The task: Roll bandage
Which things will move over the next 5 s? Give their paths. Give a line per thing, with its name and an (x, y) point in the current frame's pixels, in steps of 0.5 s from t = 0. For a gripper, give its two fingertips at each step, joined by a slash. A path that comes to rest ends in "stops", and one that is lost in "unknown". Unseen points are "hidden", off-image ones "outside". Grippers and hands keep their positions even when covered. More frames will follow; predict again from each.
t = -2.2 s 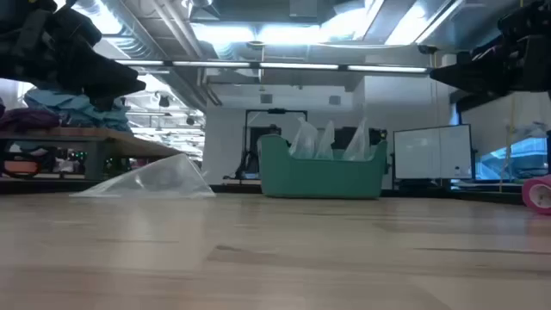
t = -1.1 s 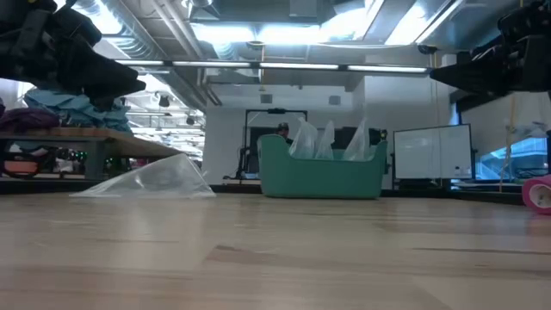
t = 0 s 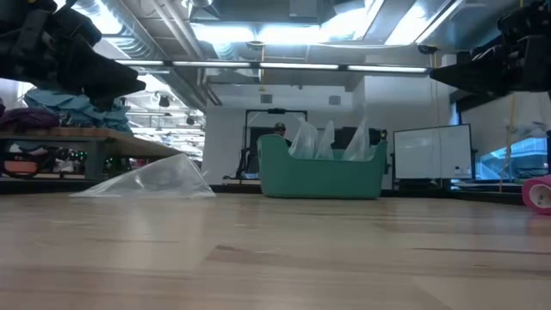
robot's right gripper: (430, 79)/(429, 80) (430, 79)/(429, 80) (430, 79)/(429, 80) (429, 80)/(428, 80) (438, 39)/(436, 41) (444, 52)/(440, 53) (521, 116)/(513, 117) outside (535, 114)/(529, 115) (528, 133)/(523, 135) outside/(538, 168)

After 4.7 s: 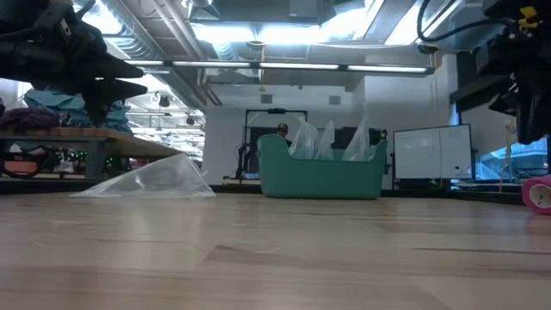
robot's right gripper: (532, 142)/(524, 145) outside outside/(533, 187) outside outside/(546, 165) (546, 165)/(515, 161) (542, 163)/(532, 162) (542, 171)/(540, 171) outside outside outside

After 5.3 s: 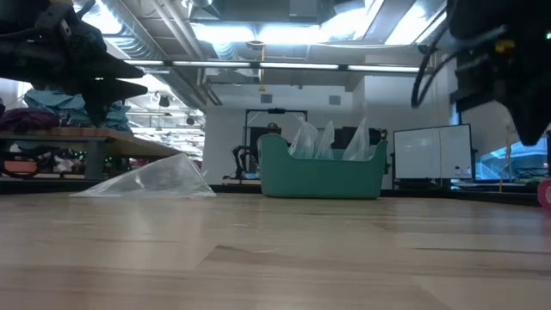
robot's left gripper: (146, 93)/(143, 80) (146, 93)/(143, 80) (146, 93)/(143, 80) (146, 93)/(143, 80) (146, 93)/(143, 80) (146, 93)/(143, 80) (146, 93)/(143, 80) (146, 94)/(143, 80) (141, 98)/(139, 80) (159, 40)/(150, 19) (189, 49)/(184, 31)
robot's right gripper: (529, 146)/(529, 146) (546, 183)/(546, 183) outside outside outside outside outside outside outside (506, 125)/(506, 125) (456, 124)/(456, 124)

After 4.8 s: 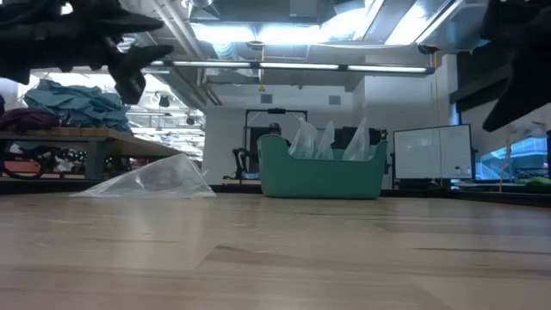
clear zip bag: (157, 180) (157, 180) (157, 180) (157, 180) (157, 180) (156, 179) (155, 179) (155, 178) (155, 178) (166, 162) (202, 127)
robot's left gripper: (174, 49)/(165, 29) (201, 65)/(202, 56) (150, 158)/(149, 158) (134, 170)/(132, 173) (150, 151)/(155, 151) (142, 158)/(148, 160) (113, 185)/(115, 185) (99, 195)/(97, 197) (112, 203)/(112, 203) (152, 172)/(152, 172) (170, 81)/(170, 81)
robot's right gripper: (482, 130)/(482, 130) (434, 123)/(434, 123) (403, 115)/(403, 115) (362, 93)/(362, 93) (347, 82)/(347, 82) (344, 84)/(345, 84) (344, 84)/(344, 84) (344, 84)/(344, 84) (344, 84)/(344, 84) (344, 83)/(344, 83) (319, 49)/(319, 49)

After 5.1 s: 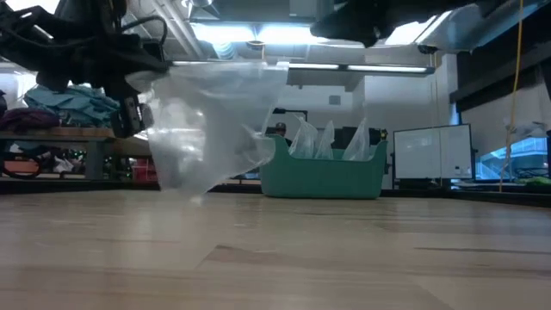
clear zip bag: (209, 121) (213, 95) (213, 93) (214, 94) (215, 95) (215, 95) (218, 95) (216, 95) (214, 97) (210, 99) (207, 101)
robot's left gripper: (164, 73)/(164, 73) (139, 22)/(139, 22) (139, 21)/(139, 21) (144, 23)/(144, 23) stops
robot's right gripper: (309, 36)/(309, 36) (293, 40)/(293, 46) (289, 1)/(288, 13) outside/(286, 10) (286, 6)/(285, 14) (273, 15)/(272, 20) (259, 4)/(258, 7) outside outside/(263, 9) (281, 7)/(269, 25) (294, 22)/(285, 34)

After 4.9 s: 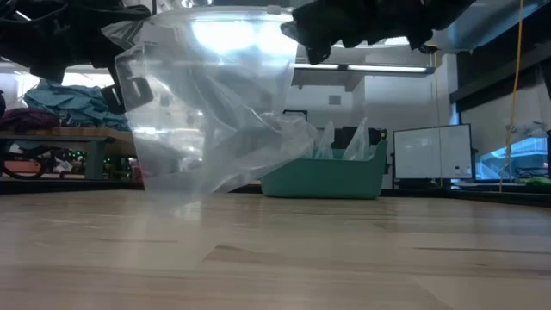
robot's left gripper: (146, 24)/(146, 24) (147, 25)/(147, 25) (148, 26)/(148, 26) (148, 26)/(148, 26) (149, 26)/(149, 26) (149, 26)/(149, 26) (149, 26)/(149, 26) (149, 26)/(149, 26) (149, 26)/(149, 26) (149, 26)/(149, 26) (168, 43)/(164, 28)
robot's right gripper: (291, 20)/(281, 33) (289, 50)/(283, 59) (286, 52)/(281, 62) (288, 47)/(282, 58) (284, 31)/(277, 40) (284, 34)/(277, 42) (286, 31)/(278, 40) (285, 16)/(276, 26) (285, 23)/(280, 29) (283, 26)/(282, 26) (282, 29)/(282, 29)

